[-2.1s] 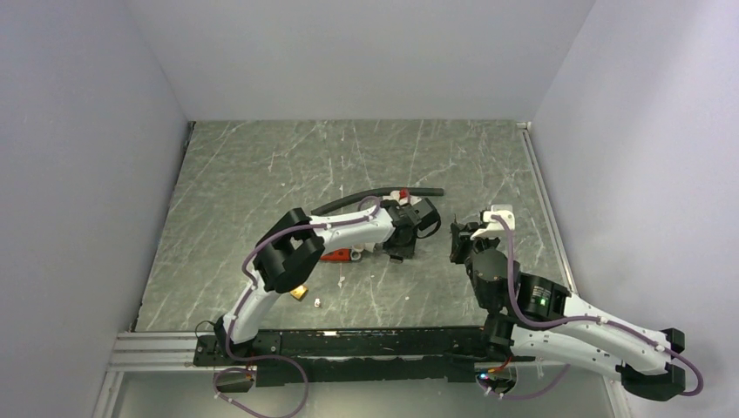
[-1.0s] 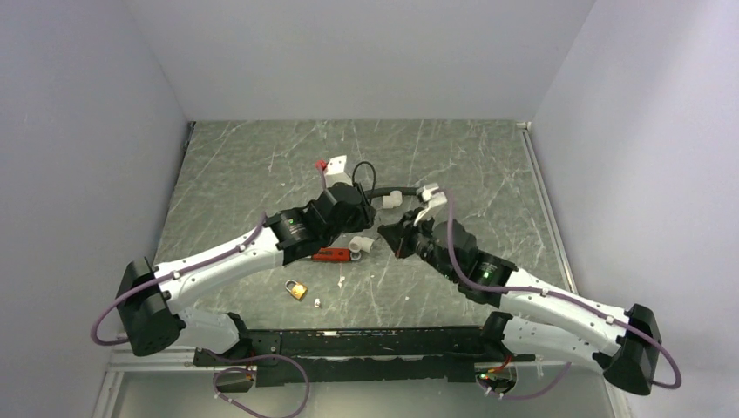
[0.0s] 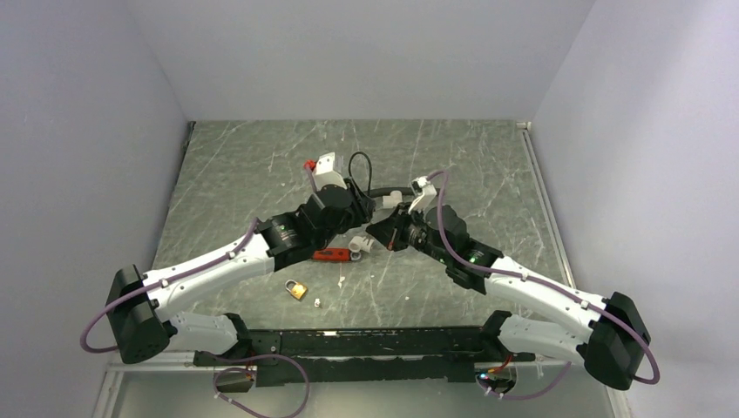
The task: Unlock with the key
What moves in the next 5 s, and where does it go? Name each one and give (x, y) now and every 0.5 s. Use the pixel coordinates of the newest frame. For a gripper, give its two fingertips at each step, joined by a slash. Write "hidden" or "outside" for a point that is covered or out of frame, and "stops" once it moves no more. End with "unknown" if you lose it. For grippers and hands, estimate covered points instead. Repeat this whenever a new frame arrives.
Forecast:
black cable padlock: (361, 181) (365, 182) (365, 181) (365, 180) (368, 176) (371, 174) (374, 175) (381, 175) (385, 178) (385, 180) (382, 175)
robot's left gripper: (362, 204)/(372, 201) (366, 204)/(376, 202) (365, 203)/(376, 201) (366, 203)/(377, 202) (372, 199)/(382, 197) (374, 199)/(384, 198) (378, 201)/(388, 198) (385, 201)/(396, 199) (390, 203)/(401, 203) (390, 207)/(399, 209) (390, 199)/(397, 207)
robot's right gripper: (368, 227)/(369, 227) (372, 224)/(372, 224) (371, 223)/(371, 223) (370, 223)/(371, 223) (376, 216)/(377, 216) (379, 216)/(380, 216) (383, 216)/(383, 216) (391, 215)/(391, 215) (394, 213)/(395, 213) (392, 217)/(392, 217) (383, 212)/(383, 212)

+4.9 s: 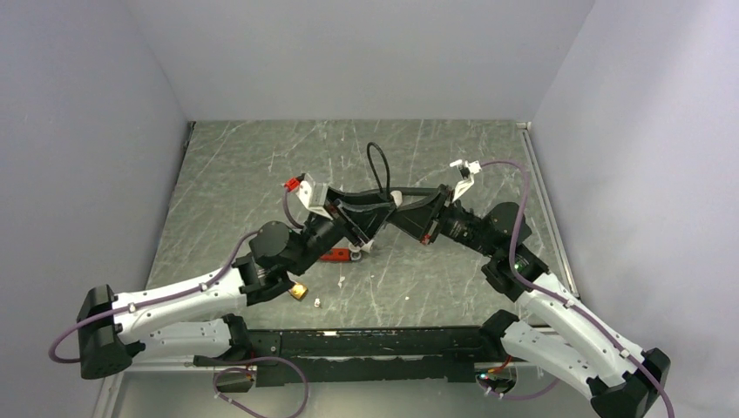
black cable padlock: (380, 174) (403, 176) (415, 167) (412, 143) (399, 141) (393, 144) (390, 147) (392, 145) (376, 154) (372, 157) (370, 156)
robot's left gripper: (389, 200)/(397, 207) (395, 210)/(400, 222) (408, 280)/(409, 283) (364, 230)/(385, 253) (363, 200)/(391, 208) (376, 184)/(406, 191) (381, 178)/(409, 183) (375, 176)/(406, 179) (357, 172)/(386, 173) (375, 177)/(395, 178) (381, 177)/(392, 178)
robot's right gripper: (384, 212)/(384, 212) (385, 219)/(385, 218) (395, 208)/(395, 207) (404, 180)/(404, 180) (398, 179)/(399, 179) (393, 184)/(394, 184) (391, 186)/(391, 185) (392, 183)/(393, 183) (383, 192)/(383, 192) stops

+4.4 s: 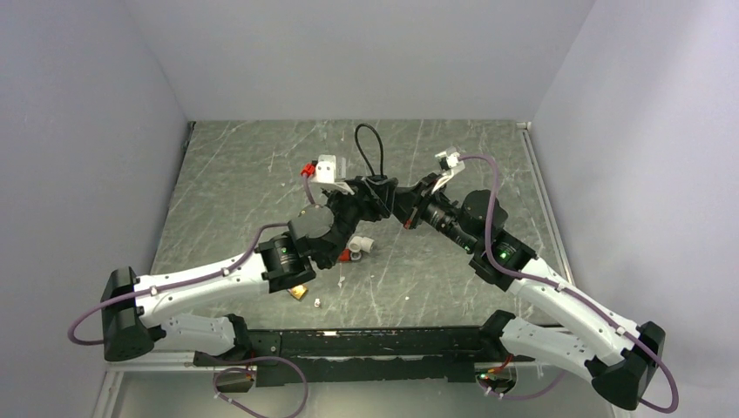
black cable padlock: (372, 157) (370, 157) (369, 156) (375, 158) (370, 168) (354, 177) (344, 180) (338, 181) (336, 180) (332, 171) (325, 163)
small silver key: hidden hidden (378, 212) hidden hidden (379, 222) (376, 220) (373, 217) (373, 212) (365, 203) (357, 194)
robot's left gripper: (373, 177)/(395, 178) (381, 177)/(392, 177) (383, 180)/(390, 186) (388, 183)/(389, 193) (392, 206)/(390, 210) (387, 208)/(384, 219) (380, 207)/(379, 223) (374, 205)/(373, 216) (375, 203)/(375, 208) (361, 194)/(365, 197) (351, 187)/(355, 187)
robot's right gripper: (380, 194)/(381, 194) (379, 195)/(380, 195) (376, 203)/(376, 202) (369, 206)/(369, 206) (375, 221)/(375, 220) (377, 223)/(376, 222) (380, 213)/(380, 213) (375, 211)/(375, 210) (374, 211)/(374, 208) (388, 206)/(398, 185) (331, 241)/(347, 220)

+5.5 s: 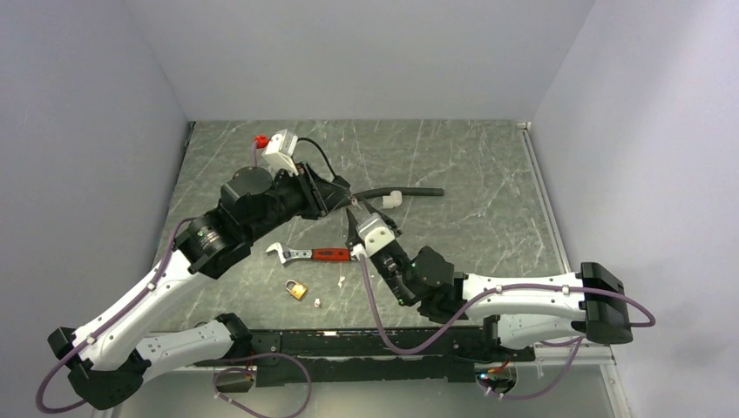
black cable padlock: (319, 165) (315, 165) (317, 165) (317, 167) (320, 173) (326, 182) (331, 206) (335, 216) stops
small silver key: (353, 201) (349, 201) (350, 201) (347, 203) (348, 209) (351, 218) (354, 242) (359, 249) stops
robot's left gripper: (342, 190)/(347, 190) (340, 190)/(345, 190) (341, 190)/(347, 190) (340, 192)/(345, 192) (344, 193)/(348, 195) (348, 207)/(352, 210) (350, 228)/(353, 234) (354, 241)/(354, 248) stops
robot's right gripper: (346, 209)/(359, 199) (333, 210)/(343, 202) (334, 202)/(338, 198) (333, 201)/(333, 200) (349, 200)/(350, 200) (352, 211)/(354, 207) (364, 245)/(367, 226) (367, 245)/(366, 227) (357, 232)/(357, 224) stops

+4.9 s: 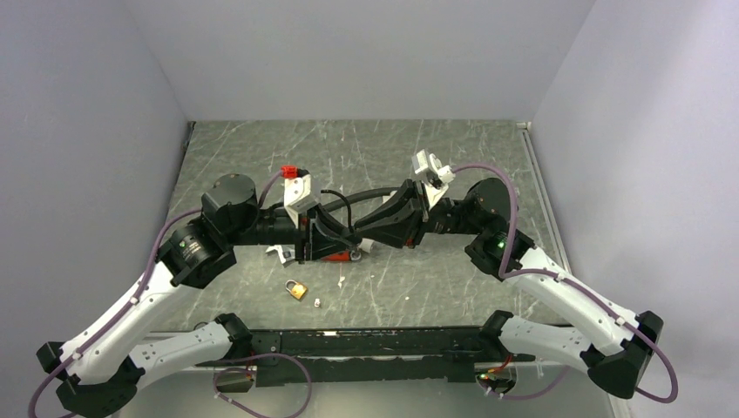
black cable padlock: (335, 217) (335, 216) (337, 215) (335, 209) (331, 211) (335, 211) (337, 213) (338, 211) (339, 207) (346, 197) (344, 201)
robot's left gripper: (354, 236)/(355, 243) (354, 234)/(356, 241) (355, 233)/(356, 240) (355, 224)/(357, 232) (352, 228)/(354, 236) (359, 229)/(360, 237) (360, 230)/(361, 237) (360, 231)/(361, 238) (357, 216)/(363, 248) (340, 218)/(347, 246) (356, 218)/(360, 237)
robot's right gripper: (355, 232)/(354, 226) (355, 233)/(354, 225) (357, 240)/(355, 224) (363, 254)/(357, 231) (363, 243)/(361, 220) (354, 236)/(353, 223) (358, 236)/(357, 220) (355, 231)/(355, 221) (356, 228)/(356, 226) (363, 215)/(364, 212) (362, 219)/(362, 217)

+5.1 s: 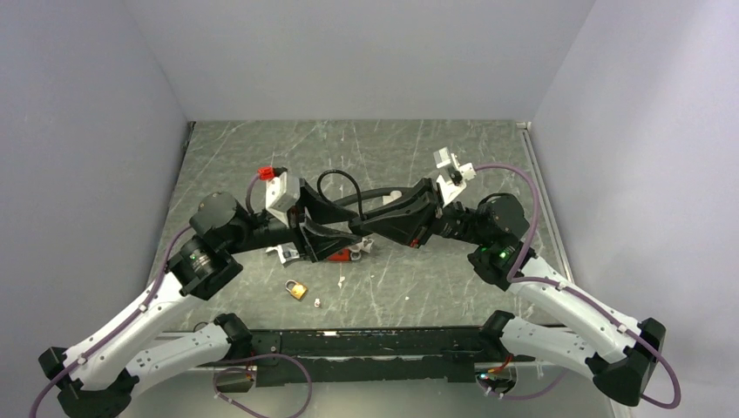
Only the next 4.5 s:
black cable padlock: (343, 202) (345, 198) (347, 194) (349, 190) (353, 186) (352, 183) (353, 183) (359, 183) (358, 182) (353, 178)
small silver key: (365, 244) (366, 241) (367, 239) (366, 235) (366, 232) (359, 225) (358, 226) (356, 228) stops
robot's left gripper: (357, 214)/(361, 236) (354, 217)/(356, 231) (357, 214)/(358, 225) (362, 212)/(362, 221) (362, 209)/(363, 217) (356, 205)/(359, 210) (357, 206)/(359, 212) (353, 203)/(355, 209) stops
robot's right gripper: (362, 220)/(361, 217) (363, 217)/(363, 214) (361, 214)/(361, 211) (363, 211)/(363, 208) (363, 212)/(362, 198) (371, 219)/(380, 192) (360, 231)/(361, 216) (364, 224)/(363, 211) (360, 220)/(357, 210) (358, 217)/(355, 210)

